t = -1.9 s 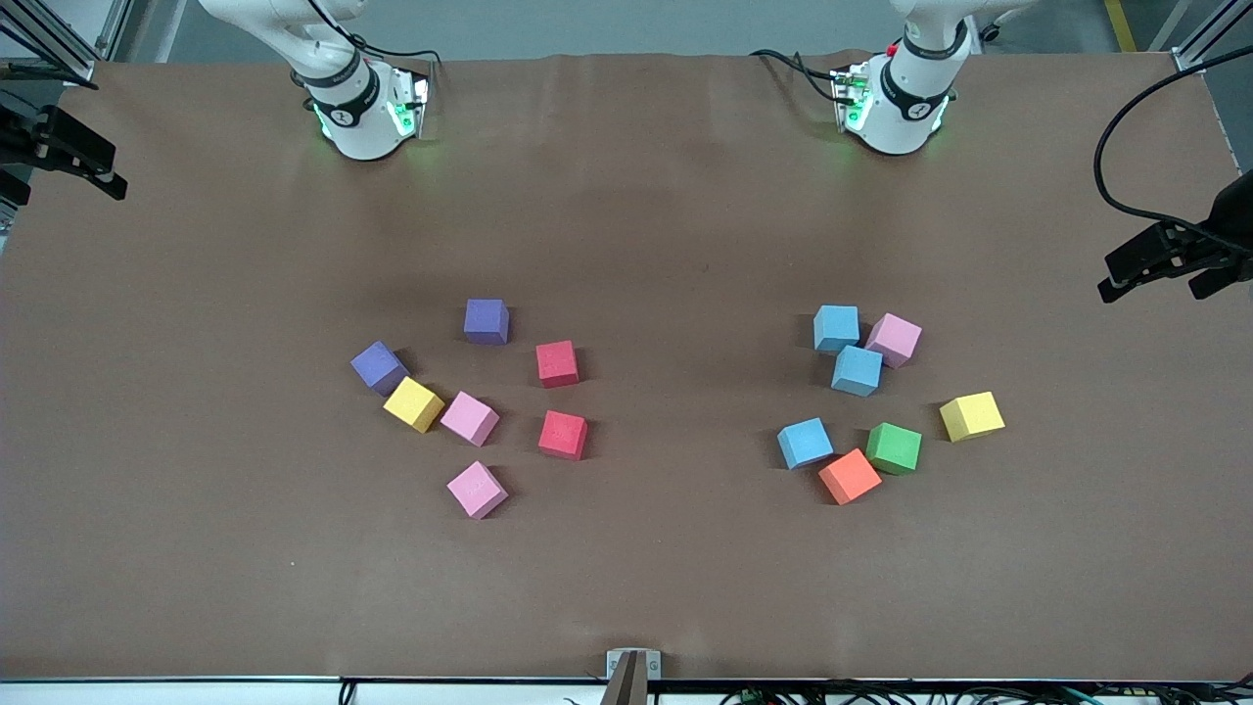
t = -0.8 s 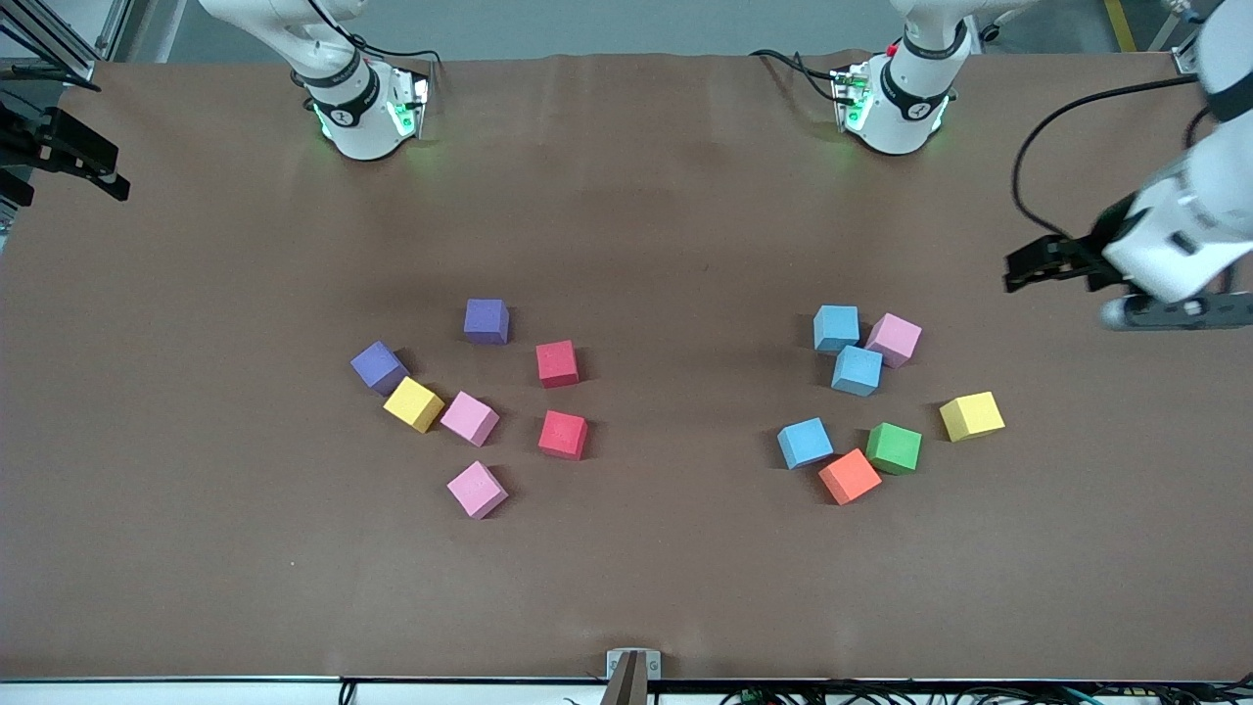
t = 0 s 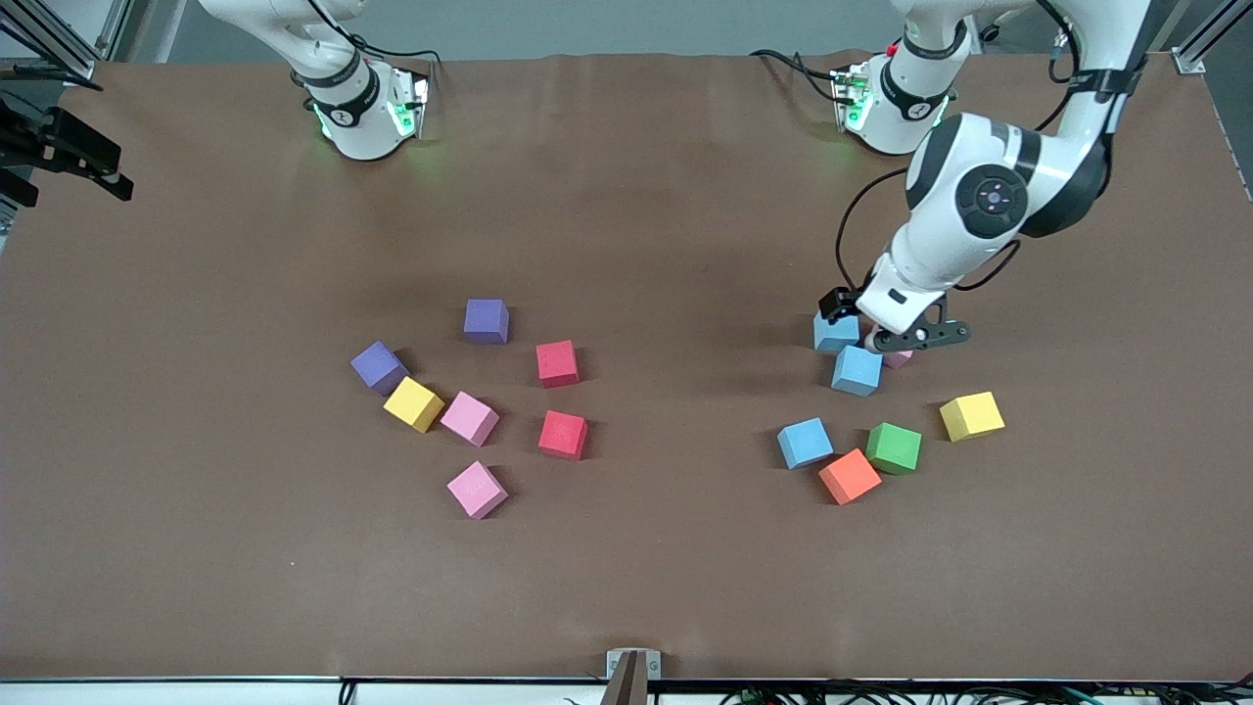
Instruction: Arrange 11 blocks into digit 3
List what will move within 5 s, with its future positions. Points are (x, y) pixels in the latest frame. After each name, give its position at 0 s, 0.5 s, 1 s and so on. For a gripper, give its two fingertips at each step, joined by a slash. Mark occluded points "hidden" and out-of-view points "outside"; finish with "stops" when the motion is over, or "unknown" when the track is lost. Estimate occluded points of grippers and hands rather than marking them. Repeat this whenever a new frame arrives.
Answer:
light blue block: (836, 329) (836, 329) (836, 329) (825, 330) (752, 305) (666, 267) (621, 249) (612, 250) hidden (611, 251) (611, 251)
robot's left gripper: (831, 320)/(886, 314) (821, 318)/(872, 312) (812, 324)/(861, 318) (813, 329)/(843, 326) (740, 304)/(768, 303) (646, 257)/(674, 256) (607, 242)/(634, 242) (591, 250)/(634, 249) (601, 280)/(652, 276) (711, 395)/(764, 378) (783, 442)/(833, 422)
robot's right gripper: (39, 199)/(128, 193) (42, 199)/(130, 193) (45, 199)/(132, 193) (47, 198)/(134, 193) (47, 198)/(133, 193) (42, 198)/(130, 194) (46, 204)/(133, 200) (61, 249)/(143, 248) (90, 315)/(166, 317) (163, 322)/(235, 334) (295, 332)/(351, 365)

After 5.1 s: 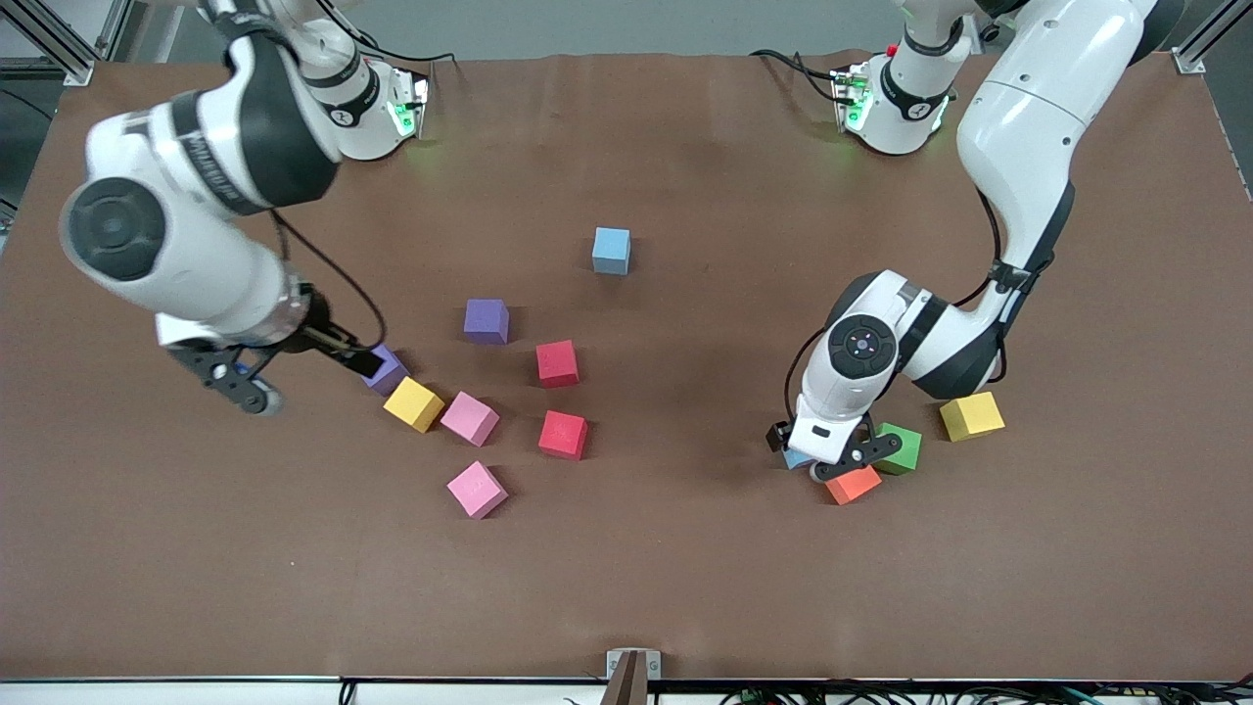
light blue block: (805, 443) (805, 443) (805, 443) (802, 448) (769, 394) (727, 336) (680, 292) (662, 273) (652, 265) stops
red block: (558, 364) (558, 364) (558, 364) (558, 364) (558, 364) (557, 363) (552, 359) (541, 346) (543, 308) (554, 279) (562, 263)
robot's left gripper: (785, 445)/(835, 425) (779, 449)/(828, 430) (781, 450)/(828, 433) (786, 453)/(817, 441) (761, 417)/(786, 395) (715, 345)/(728, 318) (678, 305)/(680, 276) (661, 282)/(663, 254) (652, 273)/(655, 245) (642, 275)/(645, 247) (646, 285)/(650, 241)
robot's right gripper: (320, 327)/(374, 364) (458, 323)/(482, 379) (490, 347)/(504, 400) (520, 343)/(534, 394) (542, 341)/(555, 389) (548, 336)/(560, 378) (548, 346)/(555, 372) (527, 331)/(532, 355) (527, 286)/(531, 311) (555, 257)/(558, 281) (558, 247)/(560, 271)

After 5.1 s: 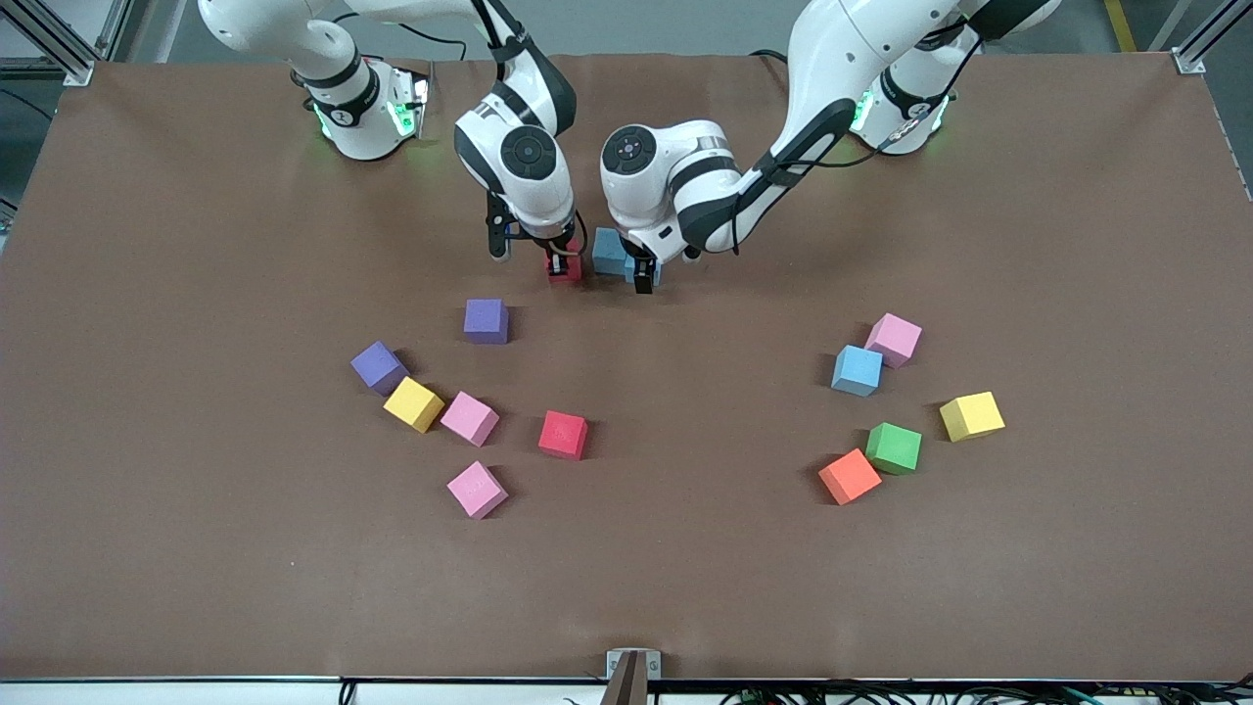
robot's left gripper: (647, 286)/(650, 242) (660, 296)/(663, 249) (722, 363)/(733, 313) (791, 395)/(828, 357) (822, 383)/(876, 372) (820, 370)/(875, 368) (839, 369)/(892, 377) (835, 366)/(887, 377) (830, 364)/(881, 377) (831, 365)/(877, 379) (837, 372)/(870, 381)
robot's right gripper: (559, 244)/(561, 268) (564, 240)/(565, 264) (568, 235)/(571, 258) (571, 233)/(573, 257) (572, 233)/(573, 256) (572, 234)/(573, 257) (573, 236)/(575, 259) (573, 236)/(575, 259) (572, 226)/(574, 265) (568, 220)/(571, 265) (564, 218)/(567, 263)

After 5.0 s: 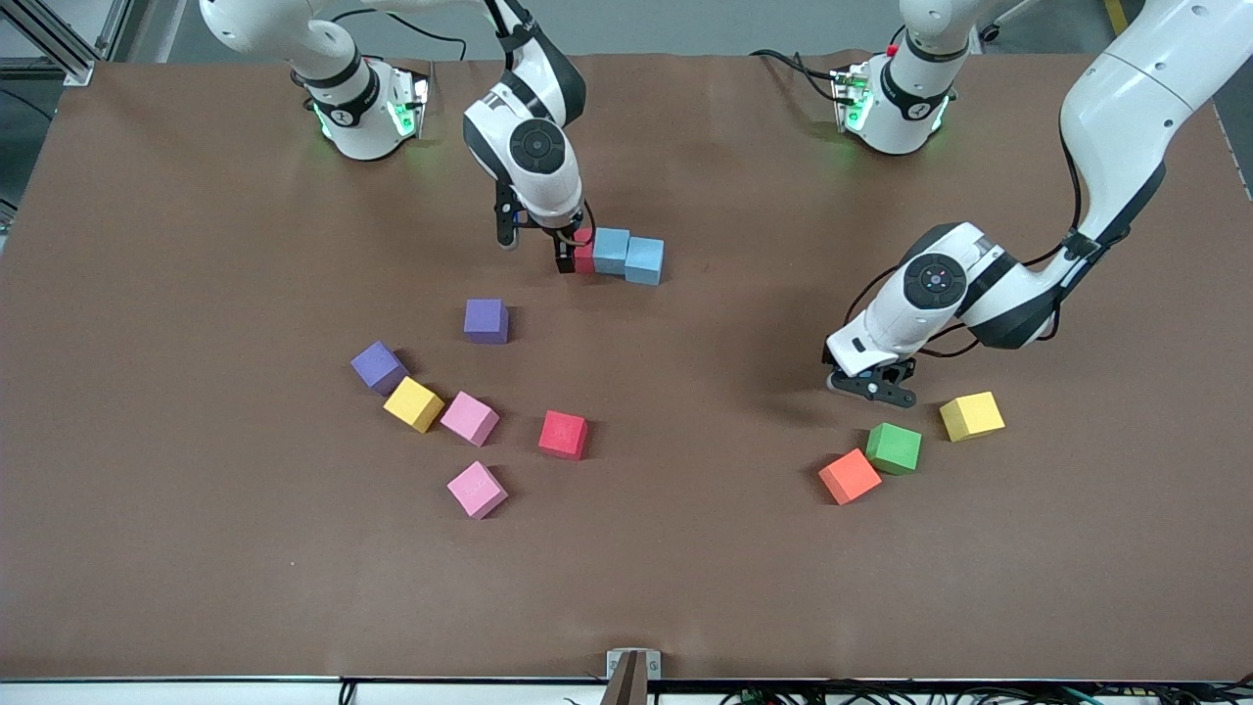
light blue block: hidden (832, 394) (828, 399) (825, 400) (816, 400) (804, 401) (795, 409) (791, 411) stops
red block: (564, 435) (564, 435) (564, 435) (564, 435) (564, 435) (564, 436) (566, 435) (569, 426) (564, 393) (561, 360) (565, 327)
robot's left gripper: (837, 371)/(870, 380) (819, 394)/(854, 392) (811, 403)/(844, 395) (807, 403)/(839, 392) (808, 408)/(829, 385) (801, 417)/(810, 386) (798, 430)/(796, 397) (795, 431)/(793, 398) (791, 430)/(789, 397) stops
robot's right gripper: (565, 217)/(568, 263) (560, 261)/(562, 312) (543, 362)/(538, 417) (540, 400)/(537, 453) (549, 407)/(546, 459) (556, 417)/(552, 462) (556, 425)/(563, 453) (557, 420)/(581, 434) (548, 396)/(575, 403) (542, 357)/(569, 360) (551, 325)/(578, 327)

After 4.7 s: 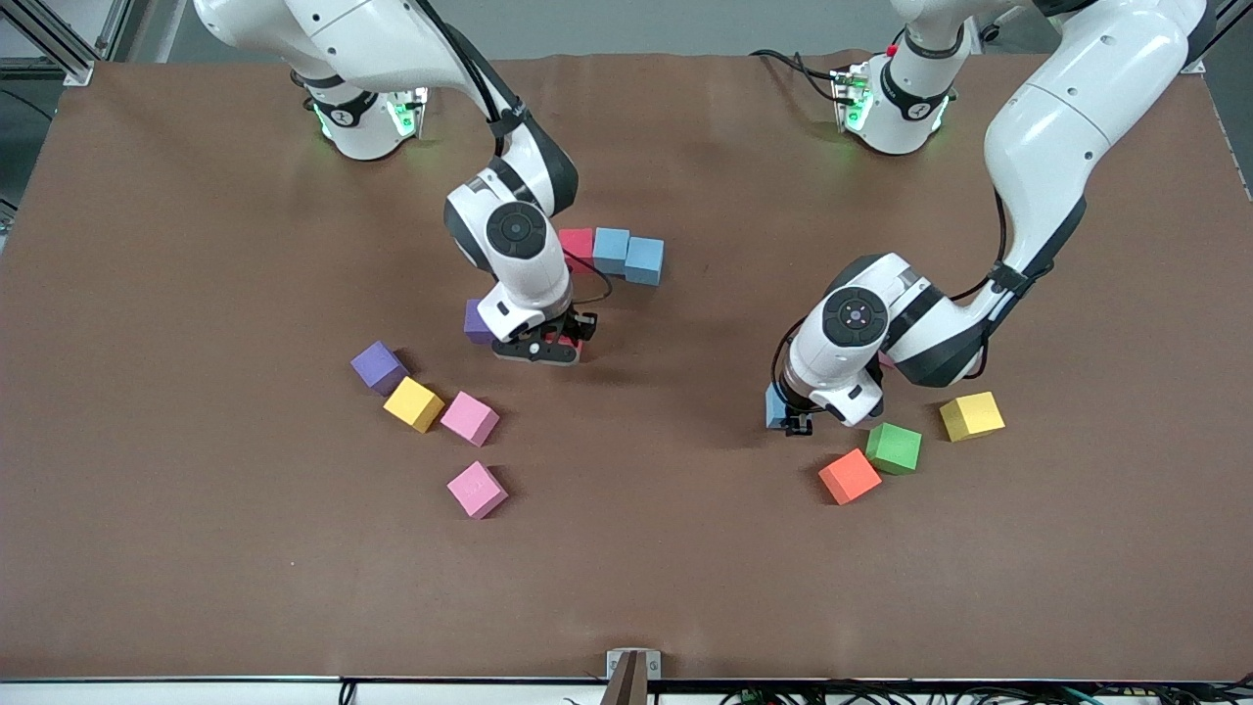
red block: (562, 341) (567, 314) (570, 304) (570, 298) (571, 293) (572, 290) (573, 287) stops
robot's right gripper: (547, 339)/(574, 342) (558, 316)/(585, 317) (559, 309)/(585, 309) (558, 302)/(584, 301) (558, 299)/(585, 298) (557, 295)/(583, 294) (557, 295)/(584, 294) (561, 290)/(588, 289) stops

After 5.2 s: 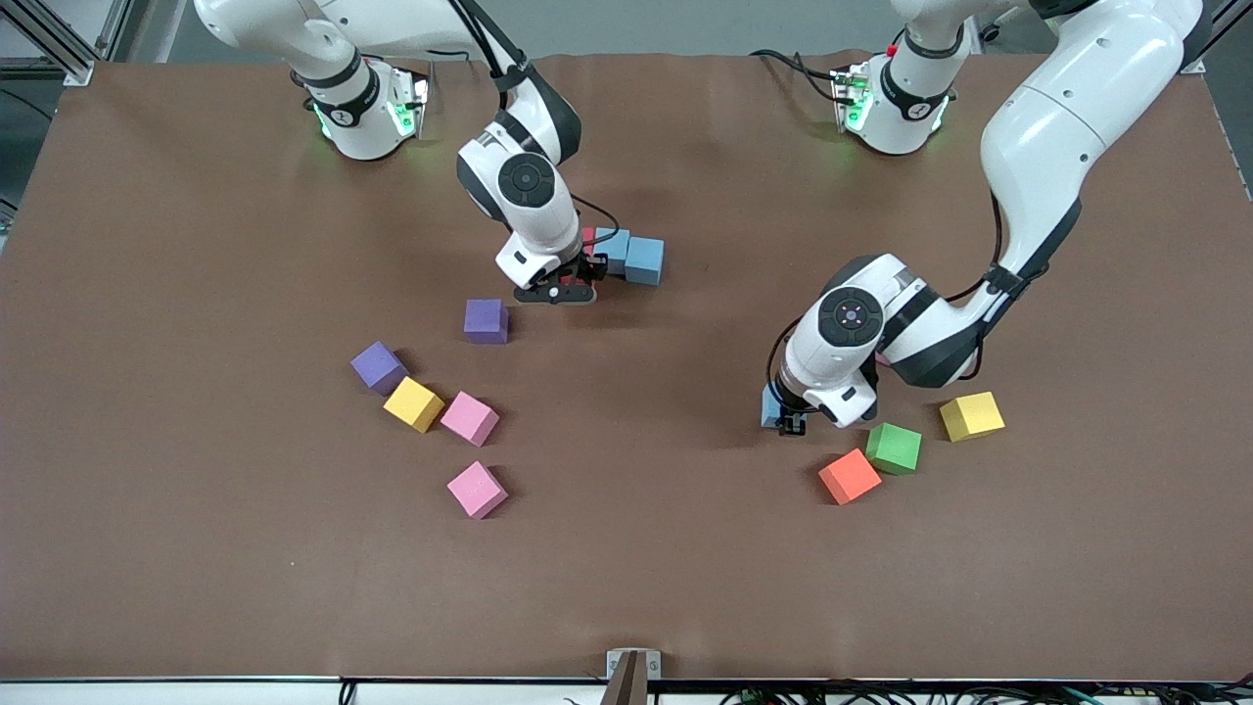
robot's right gripper: (561, 284)/(588, 284) (562, 284)/(588, 283) (562, 284)/(588, 283) (561, 284)/(589, 283) (549, 288)/(598, 286) (534, 294)/(585, 296) (465, 336)/(516, 350) (417, 354)/(466, 374) (403, 379)/(450, 401) (429, 405)/(476, 428) (437, 412)/(482, 435)

